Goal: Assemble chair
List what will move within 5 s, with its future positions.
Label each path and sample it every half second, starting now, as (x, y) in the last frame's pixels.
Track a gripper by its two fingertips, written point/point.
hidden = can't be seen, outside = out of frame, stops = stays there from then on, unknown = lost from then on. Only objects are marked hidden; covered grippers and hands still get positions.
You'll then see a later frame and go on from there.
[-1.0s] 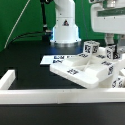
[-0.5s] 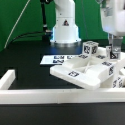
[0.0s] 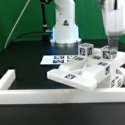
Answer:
white chair assembly: (91, 71) (92, 70) (92, 70) (92, 70) (94, 70) (96, 71) (97, 71) (98, 71) (98, 71) (99, 71) (100, 72)
white tagged cube nut: (109, 53) (110, 54) (110, 54) (111, 53) (111, 54) (114, 54) (116, 54) (117, 54) (117, 54) (118, 54) (118, 54)
gripper: (113, 51)/(114, 53) (106, 50)/(122, 53) (100, 50)/(124, 54) (103, 54)/(123, 55) (107, 54)/(116, 56) (114, 54)/(116, 56) (118, 54)/(118, 56) (116, 53)/outside (110, 54)/outside (109, 54)/outside (114, 54)/(123, 56)

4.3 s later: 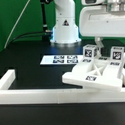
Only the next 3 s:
white chair assembly: (98, 71) (99, 71) (101, 72) (102, 72) (103, 71) (101, 75) (105, 83)
white tagged cube nut: (117, 54) (118, 54) (119, 54) (120, 54) (121, 54) (118, 55) (120, 60)
gripper: (106, 54)/outside (113, 54)/(124, 55) (115, 54)/(121, 56) (118, 54)/(119, 56) (122, 54)/(120, 56) (123, 53)/(120, 57) (124, 44)/(122, 46)

